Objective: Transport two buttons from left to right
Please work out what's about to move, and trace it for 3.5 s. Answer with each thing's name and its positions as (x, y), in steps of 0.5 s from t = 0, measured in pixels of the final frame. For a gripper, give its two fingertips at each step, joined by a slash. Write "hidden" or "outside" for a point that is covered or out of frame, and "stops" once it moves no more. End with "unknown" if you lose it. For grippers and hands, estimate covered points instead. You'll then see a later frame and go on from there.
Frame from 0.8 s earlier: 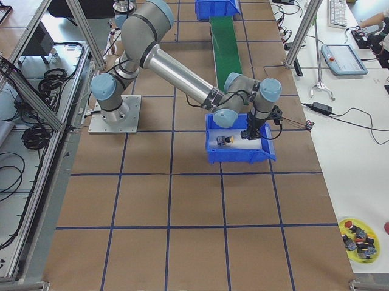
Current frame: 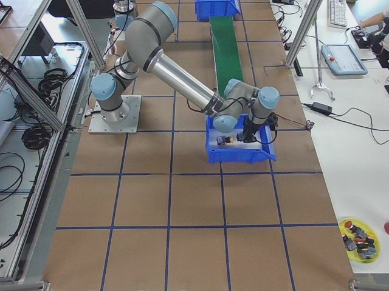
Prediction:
robot's right gripper: (246, 136)/(248, 144) (248, 132)/(251, 146) (252, 120)/(257, 135) (243, 89)/(247, 104) (224, 58)/(224, 71) (214, 37)/(212, 48) (209, 38)/(208, 49) (209, 38)/(207, 49)

